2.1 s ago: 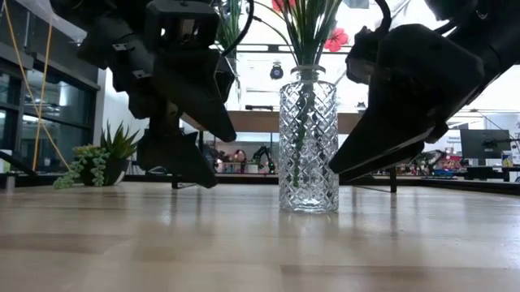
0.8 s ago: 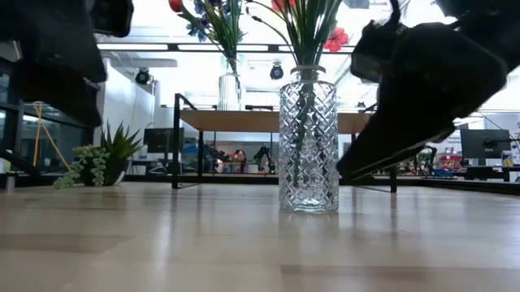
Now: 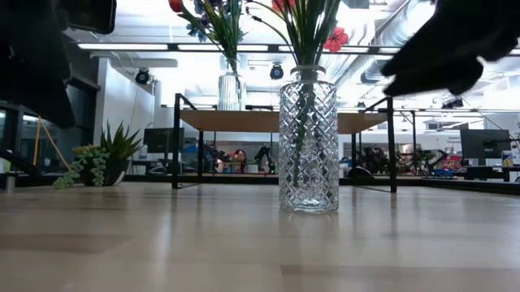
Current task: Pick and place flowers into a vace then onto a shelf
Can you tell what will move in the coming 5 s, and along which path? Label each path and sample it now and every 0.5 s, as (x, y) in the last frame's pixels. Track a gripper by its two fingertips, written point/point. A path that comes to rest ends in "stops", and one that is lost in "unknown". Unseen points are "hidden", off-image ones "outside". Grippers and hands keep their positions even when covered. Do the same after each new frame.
robot's right gripper: (383, 80)/(382, 99) (401, 65)/(393, 91) (401, 66)/(391, 90) (401, 59)/(389, 91) (373, 101)/(378, 125) (341, 85)/(349, 111) (320, 105)/(330, 125) (300, 117)/(315, 139) (286, 119)/(305, 141) (280, 123)/(301, 142) (283, 125)/(298, 140)

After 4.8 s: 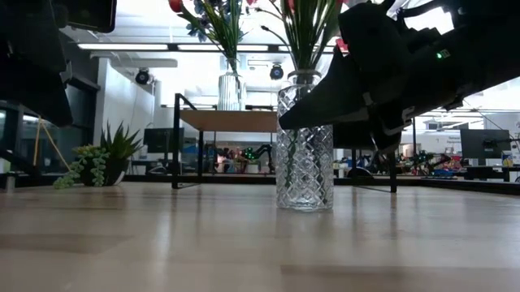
diamond-patterned glass vase with red flowers: (305, 138) (302, 132) (280, 82) (257, 32) (244, 2) hidden hidden hidden (320, 62) (310, 79) (310, 85)
robot's left gripper: (67, 125)/(62, 66) (67, 125)/(62, 66) (68, 124)/(63, 64) (61, 116)/(51, 44) outside (5, 88)/outside (47, 72)/outside (60, 71)/outside (58, 70)/outside (75, 65)/outside (76, 59)/outside
robot's right gripper: (281, 124)/(299, 142) (282, 122)/(297, 138) (240, 66)/(260, 84) outside outside outside outside (343, 21)/(361, 26) (317, 49)/(334, 55) (298, 74)/(314, 79) (297, 85)/(313, 88)

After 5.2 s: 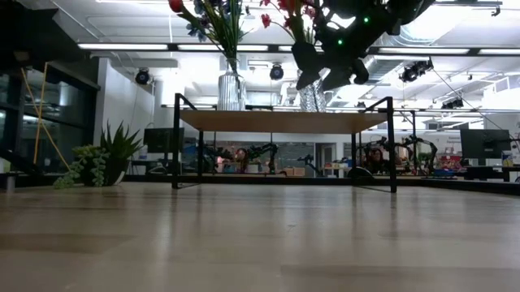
robot's right gripper: (299, 85)/(314, 88) (300, 88)/(316, 92) (299, 88)/(315, 93) (299, 88)/(316, 92) (299, 89)/(316, 93) (300, 90)/(317, 94) (300, 91)/(317, 94) (302, 92)/(318, 95) (302, 92)/(319, 95) (303, 91)/(319, 94) (307, 102)/(329, 105)

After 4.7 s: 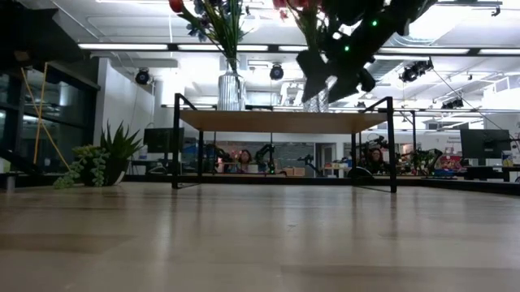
robot's left gripper: (76, 60)/outside (77, 59)/outside (77, 59)/outside (75, 59)/outside (76, 59)/outside (78, 51)/outside (83, 32)/outside outside outside outside outside
robot's right gripper: (303, 96)/(321, 100) (306, 101)/(329, 105) (305, 104)/(326, 109) (311, 99)/(333, 105) (324, 81)/(345, 89) (336, 31)/(351, 55) outside outside outside outside outside/(436, 26)

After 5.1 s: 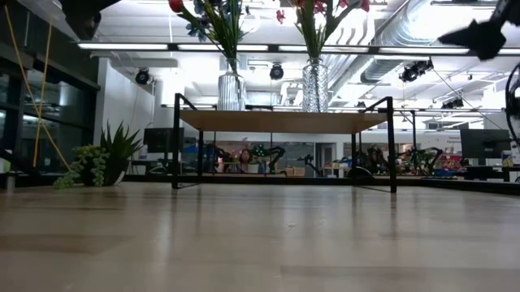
robot's left gripper: outside outside (134, 34)/outside (153, 33)/outside (145, 34)/outside (143, 34)/outside (143, 35)/outside (140, 28)/outside (130, 15)/outside (125, 30)/outside (129, 62)/(106, 31)
robot's right gripper: outside/(437, 37) outside/(442, 34) outside/(441, 28) outside/(437, 24) outside/(441, 35) outside/(444, 45) (457, 4)/(419, 50) outside/(410, 41) outside/(408, 31) (430, 7)/(403, 45) (423, 40)/(400, 69)

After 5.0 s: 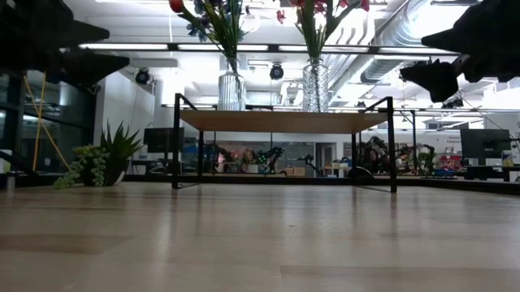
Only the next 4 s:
robot's right gripper: (423, 40)/(400, 69) (418, 57)/(398, 80) stops

